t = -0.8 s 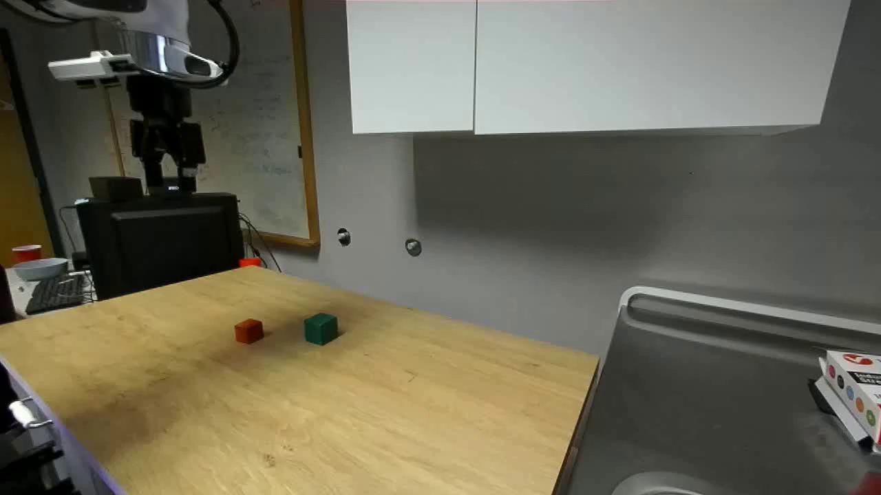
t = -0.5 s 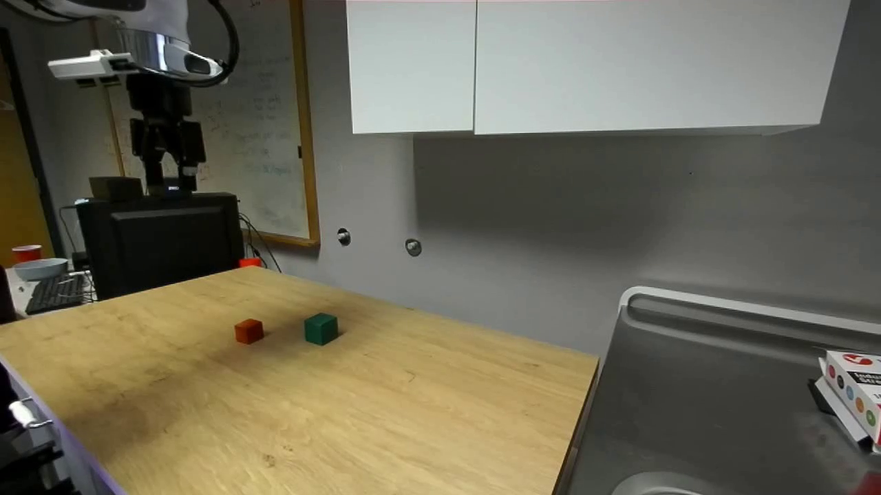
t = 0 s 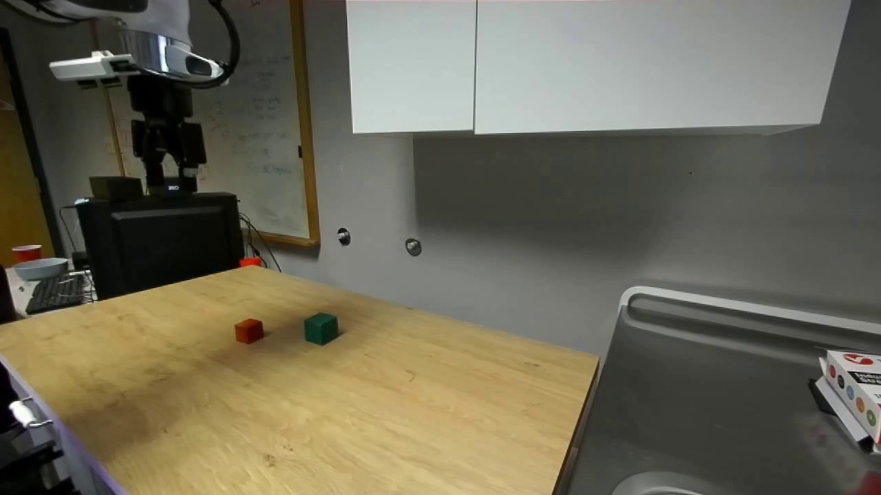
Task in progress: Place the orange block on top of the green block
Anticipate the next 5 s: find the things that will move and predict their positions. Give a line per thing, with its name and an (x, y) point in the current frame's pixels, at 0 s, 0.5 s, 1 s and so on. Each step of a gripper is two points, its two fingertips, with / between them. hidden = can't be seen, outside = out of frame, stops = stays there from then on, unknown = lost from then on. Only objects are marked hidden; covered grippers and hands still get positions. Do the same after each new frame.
orange block: (249, 331) (249, 331) (249, 331) (249, 331) (249, 331) (261, 318) (274, 302) (290, 287) (311, 290) (319, 304) (319, 311)
gripper: (188, 191)/(158, 186) (223, 223)/(195, 216) (246, 271)/(223, 259) (253, 303)/(233, 288) (256, 327)/(234, 314) (253, 341)/(238, 332) (265, 324)/(254, 319) (294, 291)/(284, 286) (316, 296)/(306, 291) (322, 315)/(313, 310) (322, 319)/(310, 312)

